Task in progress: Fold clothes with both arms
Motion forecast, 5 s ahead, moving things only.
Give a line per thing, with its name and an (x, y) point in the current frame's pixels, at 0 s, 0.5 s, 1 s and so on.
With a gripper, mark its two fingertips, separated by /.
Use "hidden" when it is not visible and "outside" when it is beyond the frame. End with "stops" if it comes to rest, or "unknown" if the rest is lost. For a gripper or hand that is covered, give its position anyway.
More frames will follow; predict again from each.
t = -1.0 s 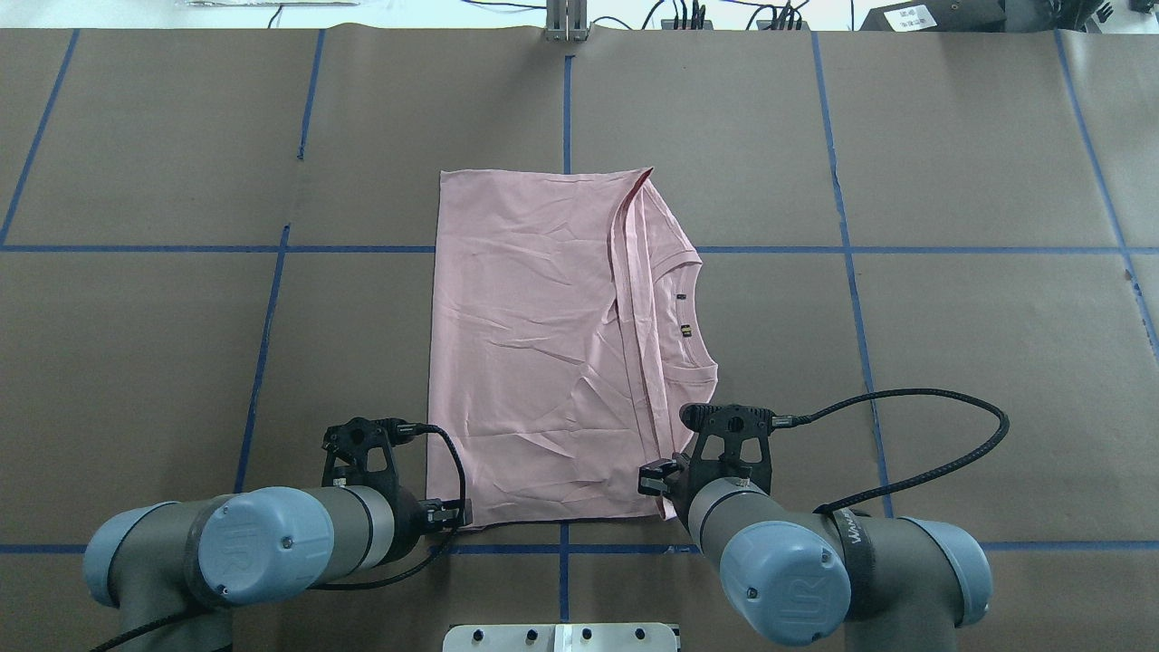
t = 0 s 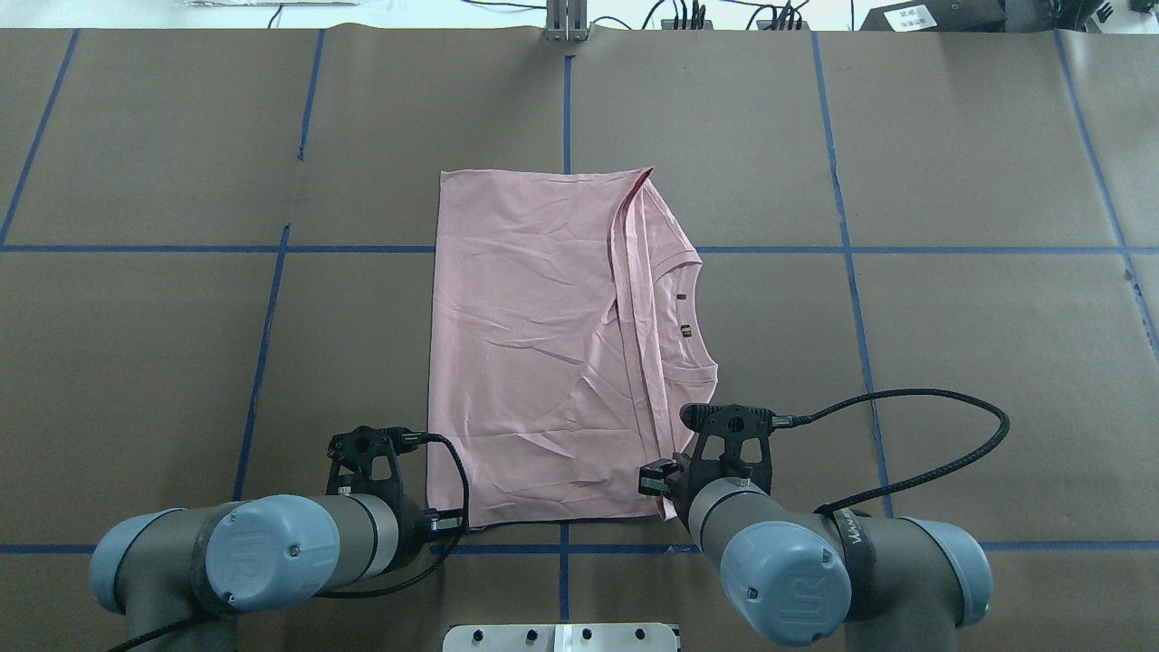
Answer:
pink shirt: (561, 348) (561, 348) (568, 367) (562, 430) (556, 399) (554, 372) (554, 358) stops
robot's left gripper: (433, 519)/(455, 517) (444, 519)/(445, 519) (439, 535)/(440, 535) (427, 572)/(428, 572) (424, 465)/(425, 465) (422, 342)/(423, 342) (367, 215)/(395, 219) (325, 176)/(393, 192) (302, 173)/(372, 194) (107, 112)/(178, 154) outside
robot's right gripper: (676, 461)/(678, 461) (676, 461)/(678, 461) (686, 460)/(688, 460) (706, 474)/(708, 474) (664, 427)/(666, 427) (659, 320)/(661, 320) (630, 204)/(653, 207) (648, 140)/(712, 143) (702, 129)/(772, 126) (895, 109)/(972, 90) outside

